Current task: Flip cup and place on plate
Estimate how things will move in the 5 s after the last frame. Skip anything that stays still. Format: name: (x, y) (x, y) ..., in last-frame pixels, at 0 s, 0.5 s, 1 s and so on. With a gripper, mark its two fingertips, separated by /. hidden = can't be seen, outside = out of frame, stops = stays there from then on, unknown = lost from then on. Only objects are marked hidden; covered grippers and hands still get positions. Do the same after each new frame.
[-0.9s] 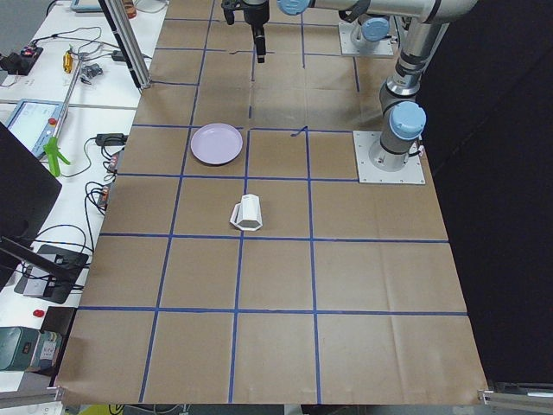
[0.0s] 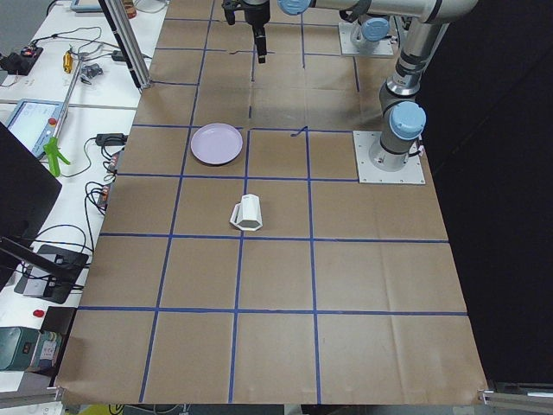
white faceted cup: (247, 213) (247, 213) (247, 213) (247, 213) (247, 213) (247, 213) (247, 213) (247, 213) (246, 210) (244, 202) (241, 195)
robot gripper: (262, 63)/(262, 59) (255, 117)/(255, 111) (248, 172)/(249, 164) (242, 226)/(243, 217) (246, 221)/(247, 222) (251, 211)/(251, 221) (249, 207)/(249, 216) (247, 204)/(247, 211) (245, 199)/(245, 205) (243, 193)/(243, 199) (241, 187)/(241, 192)

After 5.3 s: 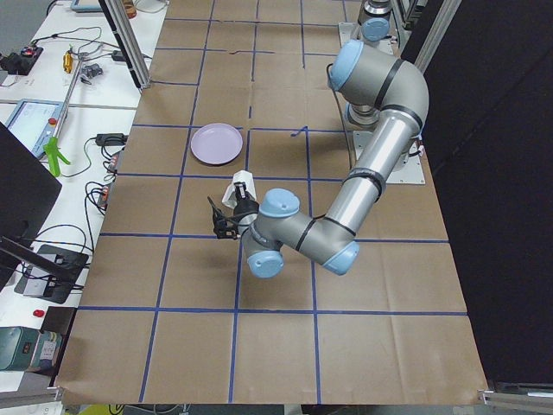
white faceted cup: (239, 190) (229, 157) (218, 124) (216, 93) (216, 106) (217, 123) (217, 138) stops
robot gripper: (239, 183)/(239, 187) (227, 150)/(227, 151) (214, 117)/(214, 115) (214, 85)/(214, 82) (215, 97)/(215, 94) (216, 115)/(216, 112) (217, 130)/(217, 126) (218, 131)/(219, 123) (225, 121)/(225, 113) (239, 97)/(239, 90) (253, 73)/(253, 67)

